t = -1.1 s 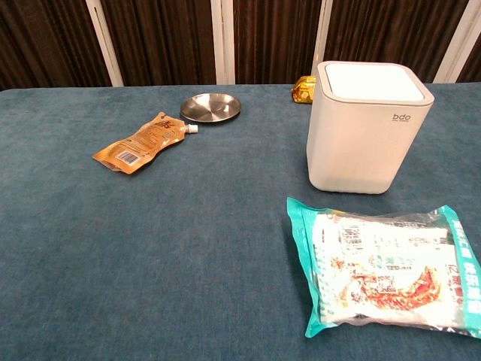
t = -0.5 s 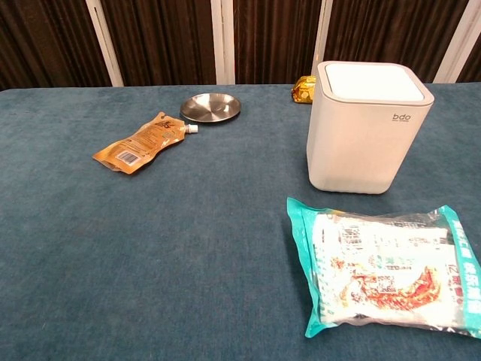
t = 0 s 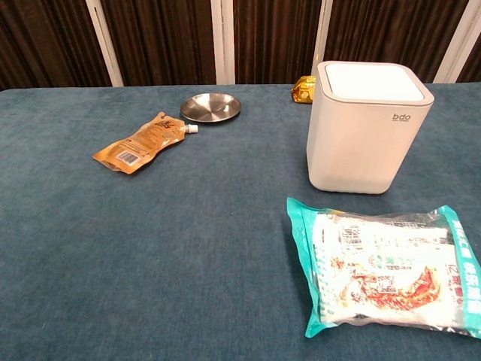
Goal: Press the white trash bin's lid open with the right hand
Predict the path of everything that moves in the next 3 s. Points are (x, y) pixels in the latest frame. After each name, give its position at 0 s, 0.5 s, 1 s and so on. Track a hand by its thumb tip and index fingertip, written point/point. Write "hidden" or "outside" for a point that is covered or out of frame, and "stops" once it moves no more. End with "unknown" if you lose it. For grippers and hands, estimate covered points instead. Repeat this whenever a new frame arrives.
white trash bin lid: (374, 82) (374, 82) (374, 82) (374, 82) (373, 82) (371, 59) (370, 44)
right robot hand: outside outside (462, 87)/(411, 73) (425, 88)/(371, 78) (410, 102)/(362, 93) outside outside

